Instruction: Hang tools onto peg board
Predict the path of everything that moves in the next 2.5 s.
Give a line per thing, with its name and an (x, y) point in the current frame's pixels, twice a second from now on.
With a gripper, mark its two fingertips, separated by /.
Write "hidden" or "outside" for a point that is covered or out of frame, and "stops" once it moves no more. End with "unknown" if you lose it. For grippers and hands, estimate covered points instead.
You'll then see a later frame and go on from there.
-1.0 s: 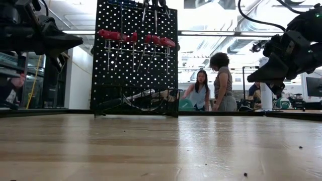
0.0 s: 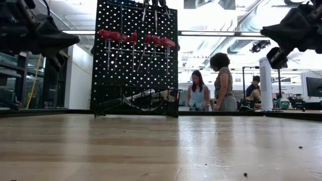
robot's right gripper: (261, 31)/(261, 31) (261, 40)/(261, 40) stops

